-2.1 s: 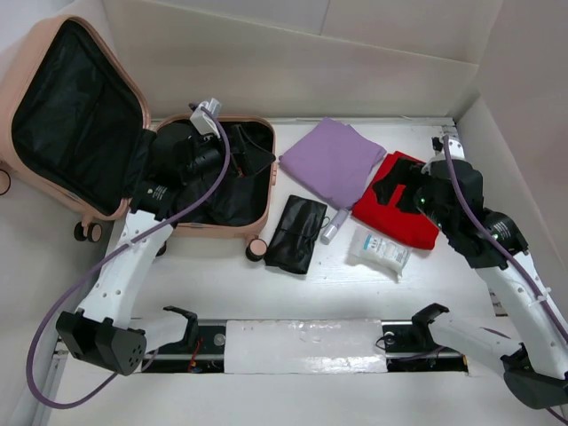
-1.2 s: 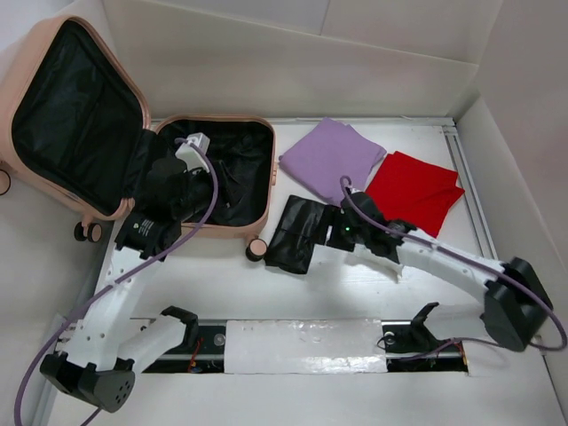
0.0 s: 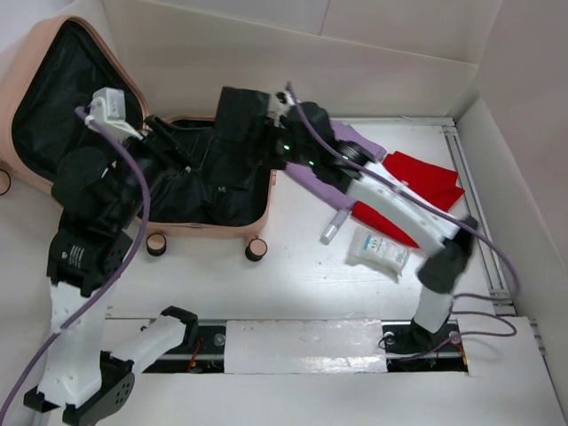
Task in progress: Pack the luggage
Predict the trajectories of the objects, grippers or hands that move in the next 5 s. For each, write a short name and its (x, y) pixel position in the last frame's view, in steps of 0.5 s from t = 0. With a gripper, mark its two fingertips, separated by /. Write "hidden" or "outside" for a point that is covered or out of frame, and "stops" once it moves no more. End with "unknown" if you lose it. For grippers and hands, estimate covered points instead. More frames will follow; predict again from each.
black pouch: (236, 138) (224, 176) (222, 181) stops
white tissue packet: (380, 252) (380, 252) (380, 252) (382, 251) (382, 245) (342, 207) (233, 135) (177, 185) (177, 185) (177, 185) hidden
small lavender bottle: (335, 225) (335, 225) hidden hidden hidden (335, 225) (335, 225) (335, 225) (333, 224) (313, 204) (278, 195)
robot's left gripper: (194, 131)/(213, 127) (249, 180)/(268, 178) (345, 242)/(367, 249) (355, 246)/(374, 249) (365, 246)/(367, 246) (360, 188)/(362, 188) (197, 179)/(217, 159) (194, 185)/(217, 167) (208, 188)/(232, 175) (207, 190)/(233, 179) (201, 170)/(229, 158)
robot's right gripper: (234, 154)/(253, 157) (342, 167)/(362, 176) (408, 175)/(428, 188) (397, 191)/(417, 201) (395, 194)/(414, 203) (395, 186)/(414, 195) (362, 194)/(382, 201) (341, 226)/(362, 232) (325, 226)/(340, 231) (324, 226)/(332, 229) (244, 174)/(252, 175)

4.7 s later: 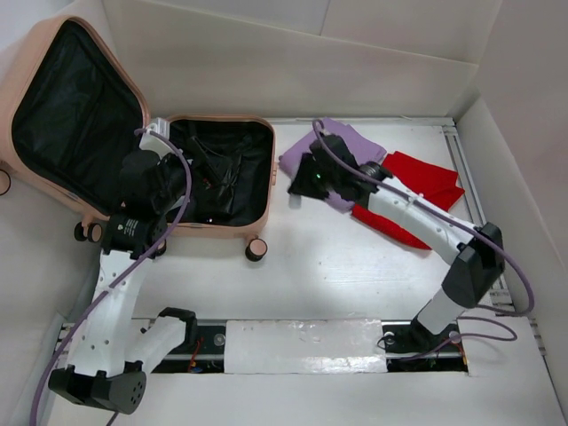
small lavender bottle: (297, 189) (260, 201) (244, 209) hidden hidden hidden hidden hidden (249, 207) stops
folded purple shirt: (333, 162) (333, 162) (333, 162) (333, 162) (333, 162) (334, 162) (338, 158) (353, 148) (287, 105) (253, 129) (222, 161)
robot's left gripper: (203, 170)/(230, 159) (207, 181)/(234, 169) (208, 186)/(228, 176) (290, 187)/(295, 186) (307, 203)/(321, 191) (312, 192)/(323, 176) (319, 181)/(321, 179) (350, 143)/(352, 142) (268, 57)/(269, 55) (198, 126)/(199, 124) (192, 188)/(195, 180)
robot's right gripper: (290, 191)/(299, 193) (230, 196)/(238, 196) (229, 193)/(249, 195) (343, 156)/(364, 166) (371, 197)/(392, 206) (371, 211)/(391, 218) (376, 212)/(396, 216) (380, 205)/(400, 208) (379, 198)/(399, 201) (370, 189)/(389, 193) (367, 194)/(386, 199)

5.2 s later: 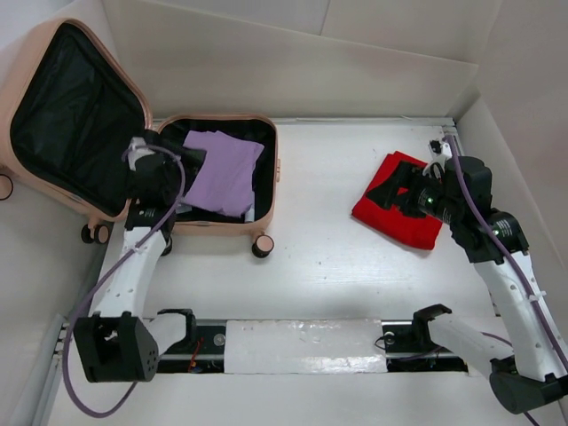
folded red shirt: (408, 199) (408, 199) (408, 199) (388, 200) (382, 200) (386, 196) (352, 158) (273, 125) (211, 137) (205, 165) (204, 170)
robot's left gripper: (193, 171)/(205, 151) (345, 200)/(371, 195) (364, 228)/(379, 220) (339, 208)/(342, 205) (330, 225)/(350, 215) (355, 217)/(360, 214) (368, 149)/(371, 148) (205, 82)/(207, 79) (201, 162)/(203, 160) (175, 175)/(191, 150) (92, 167)/(107, 129)
robot's right gripper: (369, 192)/(391, 198) (413, 188)/(436, 207) (416, 173)/(436, 192) (398, 189)/(416, 205) (389, 191)/(409, 205) (386, 191)/(406, 205) (392, 182)/(412, 193) (384, 180)/(404, 191) (379, 181)/(399, 191) (368, 190)/(387, 198) (344, 233)/(347, 232)

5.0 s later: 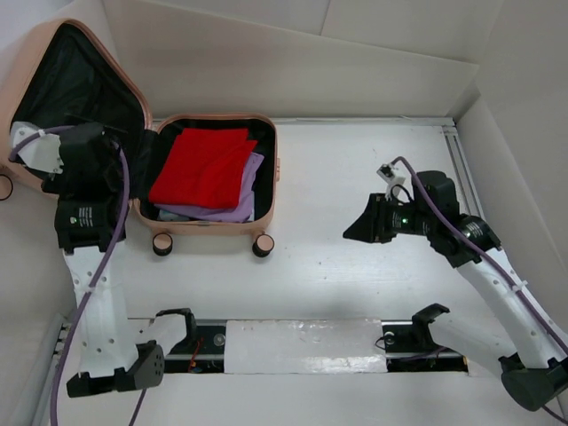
pink hard-shell suitcase: (137, 145) (137, 145) (137, 145) (139, 146) (198, 157) (212, 166) (219, 170) (226, 174) (235, 180) (261, 200) (258, 201)
folded purple shirt: (211, 180) (211, 180) (211, 180) (212, 181) (212, 181) (212, 181) (218, 185) (226, 190) (233, 194) hidden hidden
robot's left gripper: (92, 167)/(107, 129) (41, 215)/(51, 183) (27, 190)/(39, 159) (46, 183)/(47, 179) (164, 191)/(173, 180) (153, 155)/(170, 136) (125, 113)/(128, 106) (134, 142)/(137, 135) (184, 149)/(187, 143) (261, 98)/(281, 84) (174, 178)/(179, 172)
robot's right gripper: (344, 233)/(347, 233) (329, 257)/(340, 248) (324, 268)/(335, 257) (323, 266)/(334, 256) (307, 249)/(322, 243) (307, 193)/(320, 194) (301, 177)/(301, 177) (285, 168)/(285, 168) (300, 207)/(300, 207) (314, 260)/(330, 261) (346, 151)/(346, 151)

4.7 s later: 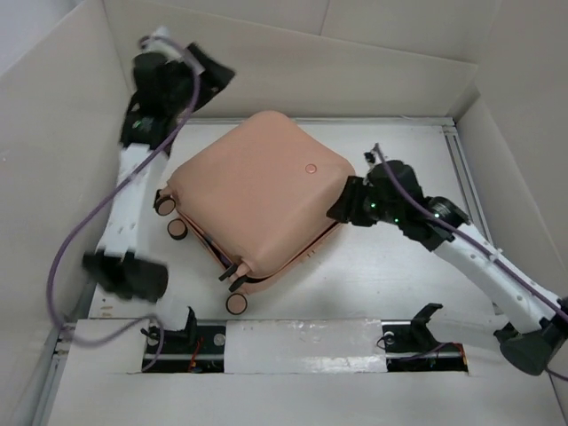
pink hard-shell suitcase: (258, 201) (258, 201) (264, 201) (279, 198) (288, 197) (290, 196) (292, 194) (291, 190) stops
robot's left gripper: (217, 87)/(235, 72) (189, 228)/(192, 223) (199, 237)/(202, 232) (238, 144)/(247, 134) (210, 136)/(217, 130) (227, 250)/(229, 247) (230, 216)/(233, 214) (226, 149)/(236, 141) (203, 189)/(213, 180) (226, 223)/(228, 222) (244, 264)/(250, 261)
robot's right gripper: (329, 213)/(339, 215) (346, 139)/(346, 139) (335, 170)/(335, 170) (341, 266)/(341, 266) (340, 192)/(341, 191) (366, 149)/(366, 149) (372, 188)/(372, 188) (346, 224)/(346, 224) (349, 242)/(349, 242) (337, 254)/(340, 253) (331, 259)/(338, 257)

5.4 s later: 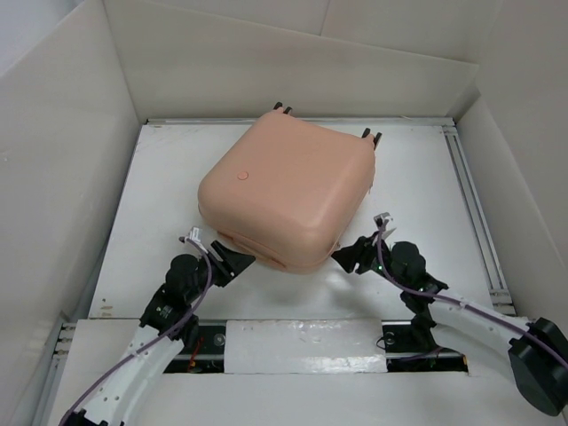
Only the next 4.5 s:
pink hard-shell suitcase: (288, 189) (288, 189) (288, 188) (291, 187) (300, 188) (304, 194) (304, 203) (304, 203) (301, 201) (291, 194)
robot's left gripper: (244, 264)/(253, 257) (248, 261)/(257, 252) (252, 254)/(257, 250) (251, 251)/(255, 247) (266, 255)/(271, 252) (264, 262)/(268, 259) (258, 260)/(280, 253) (247, 166)/(255, 162) (194, 150)/(200, 144) (220, 209)/(224, 205)
robot's right gripper: (330, 253)/(339, 250) (330, 249)/(337, 246) (330, 246)/(330, 246) (320, 262)/(320, 262) (297, 280)/(297, 280) (271, 271)/(272, 271) (289, 234)/(308, 232) (407, 198)/(407, 198) (387, 231)/(387, 231) (358, 205)/(358, 205)

